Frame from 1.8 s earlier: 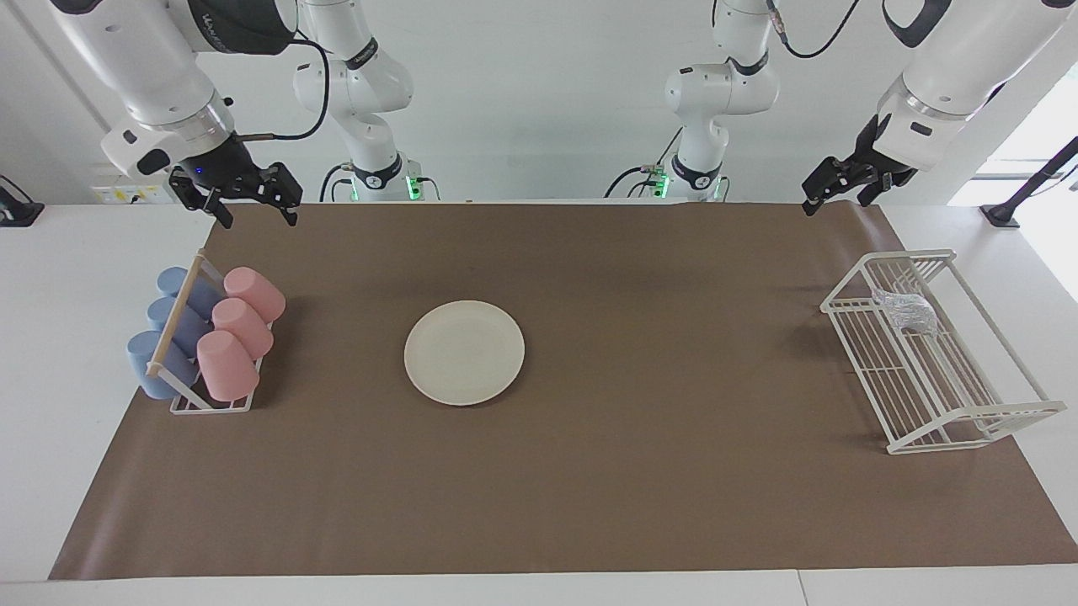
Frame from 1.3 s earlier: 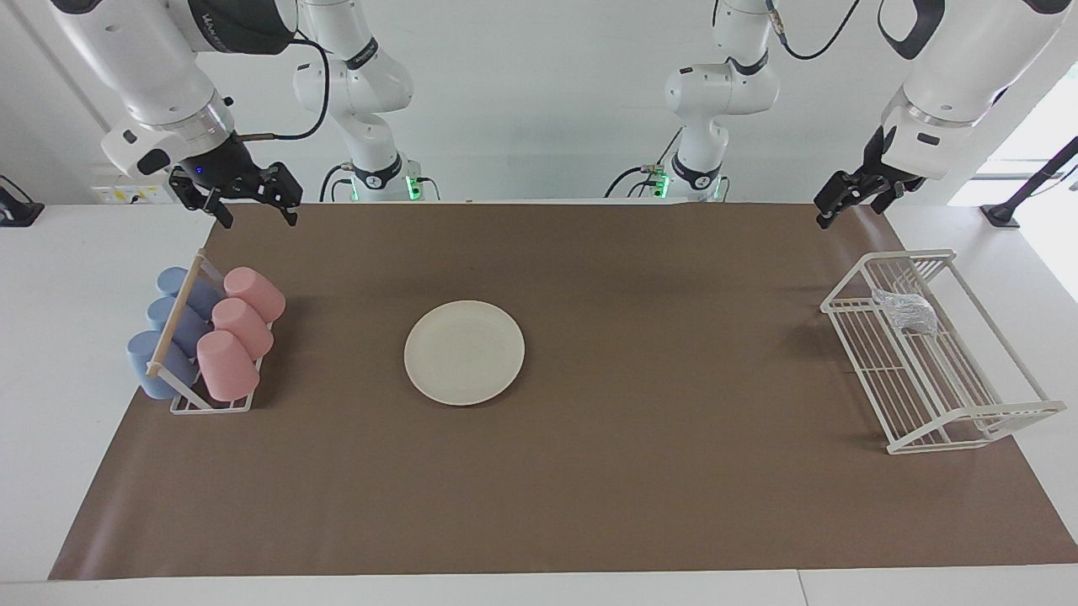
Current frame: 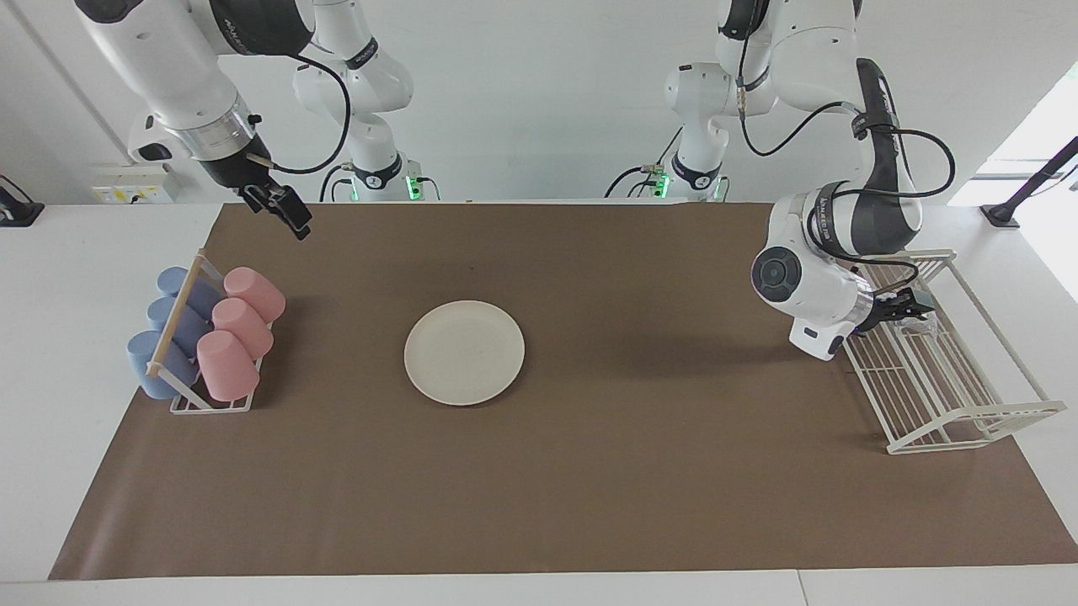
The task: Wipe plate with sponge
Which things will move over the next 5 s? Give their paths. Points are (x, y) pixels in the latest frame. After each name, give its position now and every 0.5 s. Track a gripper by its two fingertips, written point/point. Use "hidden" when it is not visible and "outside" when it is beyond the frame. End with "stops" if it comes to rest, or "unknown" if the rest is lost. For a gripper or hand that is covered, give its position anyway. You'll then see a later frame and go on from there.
silver mesh sponge: (910, 315) (910, 315) (875, 297) (838, 278) (778, 256) (708, 228) (633, 198) (568, 173) (555, 160) (547, 152) (546, 150)
robot's left gripper: (868, 332)/(923, 314) (889, 328)/(918, 319) (906, 323)/(909, 322) (859, 300)/(862, 298) (795, 269)/(797, 268) (725, 240)/(726, 241) (655, 206)/(655, 207) (585, 180)/(585, 183) (568, 166)/(568, 169) (563, 159)/(563, 162) (560, 156)/(560, 159)
robot's right gripper: (261, 210)/(303, 235) (316, 197)/(342, 234) (383, 183)/(395, 225) (401, 178)/(410, 221) (406, 177)/(415, 219) (407, 181)/(416, 222) (422, 174)/(431, 216) (475, 159)/(484, 199) (521, 140)/(530, 177) (545, 144)/(557, 178) (538, 145)/(549, 179)

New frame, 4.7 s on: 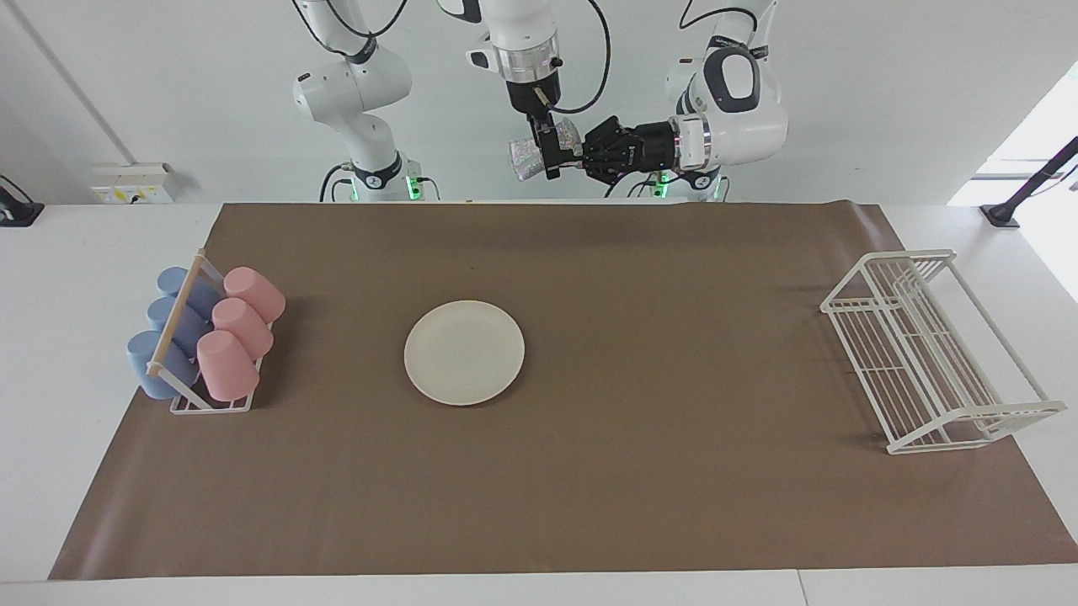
silver mesh sponge: (546, 150) (546, 150) (547, 149) (543, 150) (523, 163) (498, 249) (479, 311) (471, 328) (474, 331) (480, 331) (456, 342)
robot's left gripper: (560, 157)/(560, 160) (561, 156)/(561, 158) (561, 154)/(561, 157) (560, 148)/(560, 159) (569, 131)/(569, 171) (574, 152)/(579, 186) (607, 189)/(622, 213) (656, 210)/(684, 225) (686, 214)/(723, 223) (695, 217)/(732, 224) (700, 218)/(736, 224)
robot's right gripper: (542, 145)/(554, 178) (538, 147)/(548, 180) (542, 162)/(546, 173) (540, 167)/(542, 171) (519, 182)/(520, 186) (486, 267)/(488, 271) (474, 329)/(476, 333) (476, 343)/(478, 346) (431, 359)/(434, 362) (477, 345)/(480, 348) (463, 354)/(466, 357)

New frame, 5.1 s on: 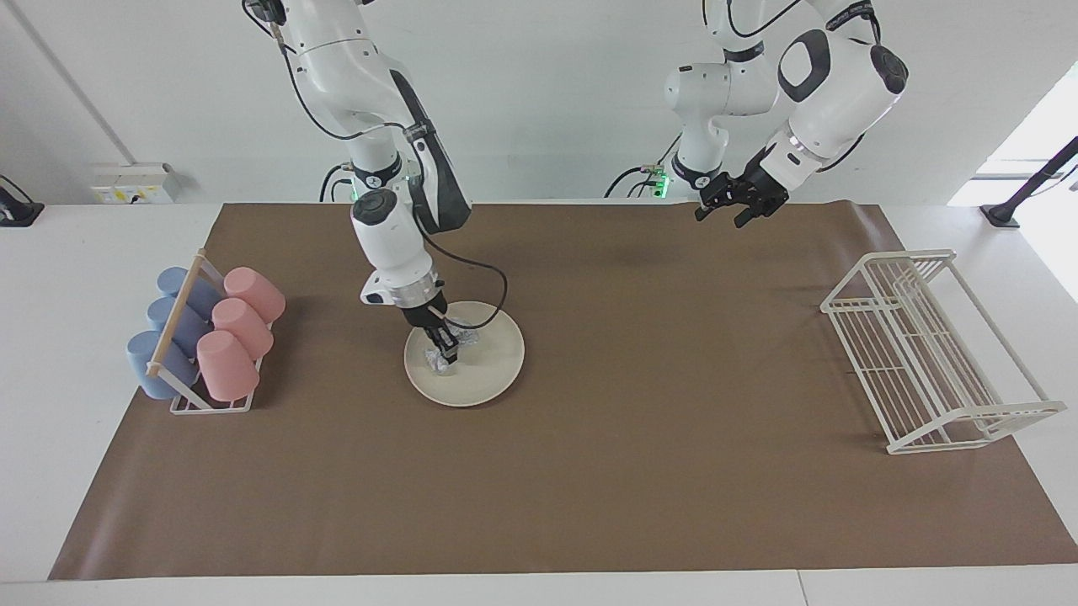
silver mesh sponge: (450, 345) (440, 350) (487, 332) (503, 322) (500, 308) (491, 242) (502, 190) (519, 167) stops
robot's left gripper: (700, 218)/(736, 224) (702, 218)/(738, 224) (705, 220)/(741, 225) (708, 220)/(744, 226) (708, 220)/(744, 226) (692, 210)/(717, 220) (645, 170)/(651, 193) (582, 143)/(588, 171) (537, 135)/(549, 165) (529, 155)/(533, 163) (529, 159)/(530, 161)
robot's right gripper: (451, 359)/(453, 362) (435, 364)/(437, 367) (480, 348)/(482, 351) (503, 336)/(506, 340) (496, 328)/(498, 332) (487, 261)/(489, 265) (502, 196)/(503, 201) (516, 184)/(517, 188) (516, 184)/(517, 188) (515, 185)/(516, 189) (507, 183)/(512, 197)

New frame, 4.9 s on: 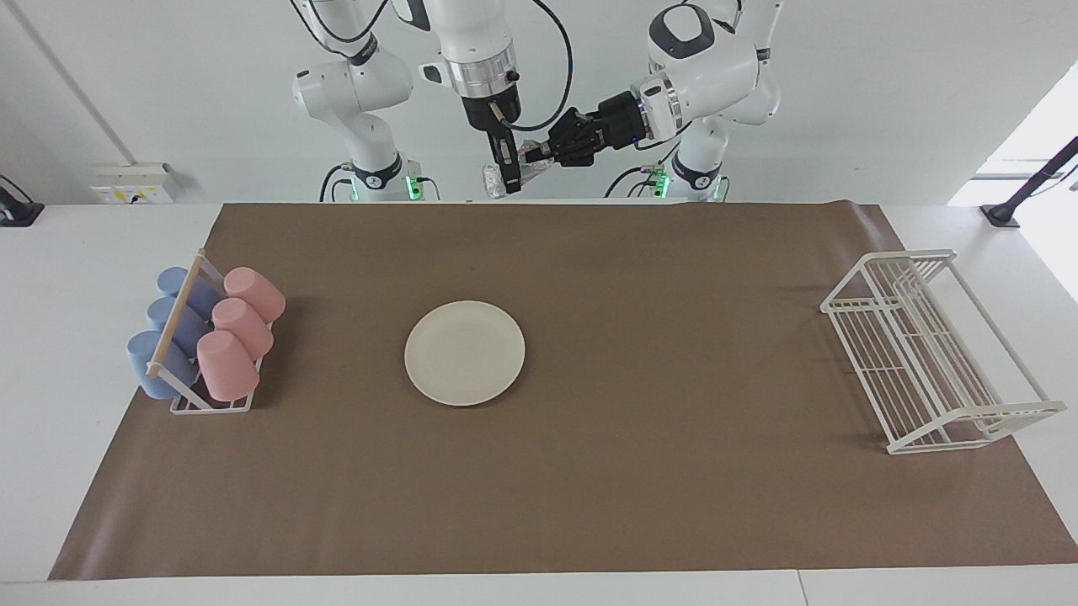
silver mesh sponge: (519, 170) (521, 174) (545, 207) (606, 225) (665, 230) (742, 242) (835, 266) (910, 306) (931, 328) (925, 334) (925, 335)
robot's left gripper: (529, 158)/(530, 161) (530, 160)/(531, 162) (555, 190)/(556, 191) (615, 213)/(617, 213) (669, 218)/(672, 218) (742, 224)/(746, 222) (822, 252)/(826, 249) (903, 292)/(906, 289) (920, 321)/(923, 318) (910, 324)/(916, 319) (892, 340)/(931, 306)
robot's right gripper: (512, 185)/(515, 192) (438, 184)/(468, 213) (323, 219)/(375, 228) (300, 228)/(357, 227) (251, 241)/(310, 238) (222, 224)/(281, 224) (220, 222)/(279, 222) (225, 225)/(284, 225) (231, 225)/(291, 225) (233, 226)/(293, 226) (240, 226)/(299, 226)

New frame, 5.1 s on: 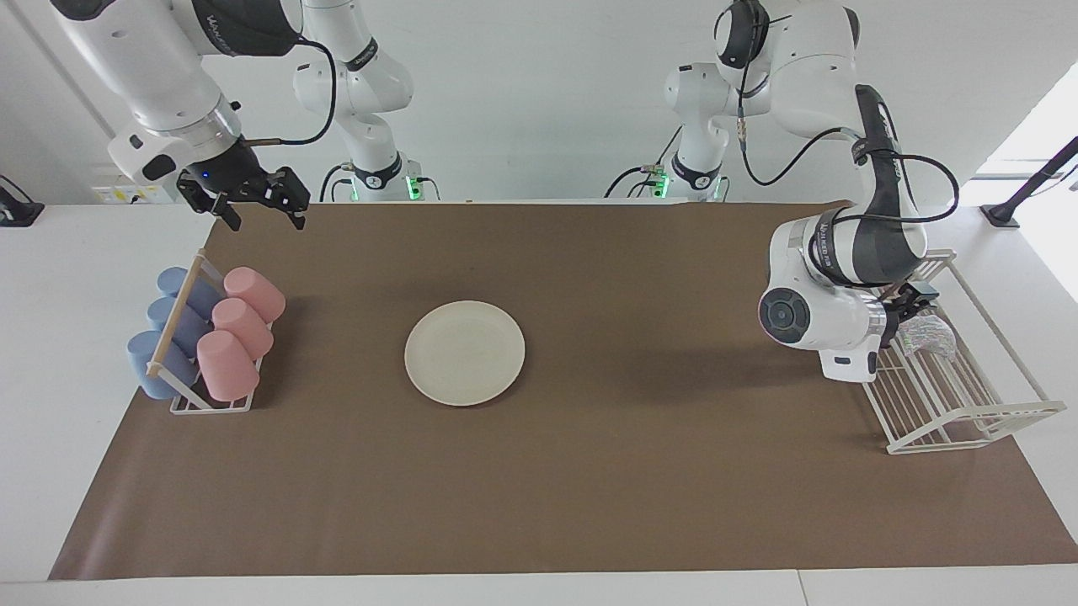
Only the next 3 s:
robot's left gripper: (890, 341)/(932, 304) (864, 346)/(906, 310) (843, 296)/(890, 267) (800, 236)/(848, 220) (802, 218)/(849, 205) stops

